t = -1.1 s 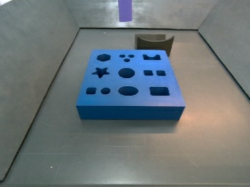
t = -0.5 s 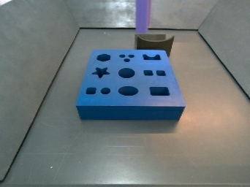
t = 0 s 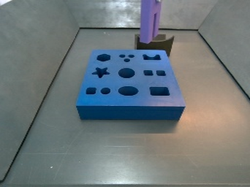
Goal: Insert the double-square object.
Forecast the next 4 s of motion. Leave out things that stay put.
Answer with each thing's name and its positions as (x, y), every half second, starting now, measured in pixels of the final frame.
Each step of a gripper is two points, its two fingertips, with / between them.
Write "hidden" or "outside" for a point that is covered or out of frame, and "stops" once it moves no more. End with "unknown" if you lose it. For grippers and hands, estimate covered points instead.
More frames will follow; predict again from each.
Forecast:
purple double-square peg: (150, 15) (150, 18) (149, 22) (150, 27) (153, 39) (157, 52) (158, 55) stops
gripper: outside (157, 8)/(143, 4) (152, 13)/(144, 7) (154, 21)/(150, 15) (162, 36)/(160, 29) (159, 49)/(157, 41) (161, 51)/(159, 44) stops

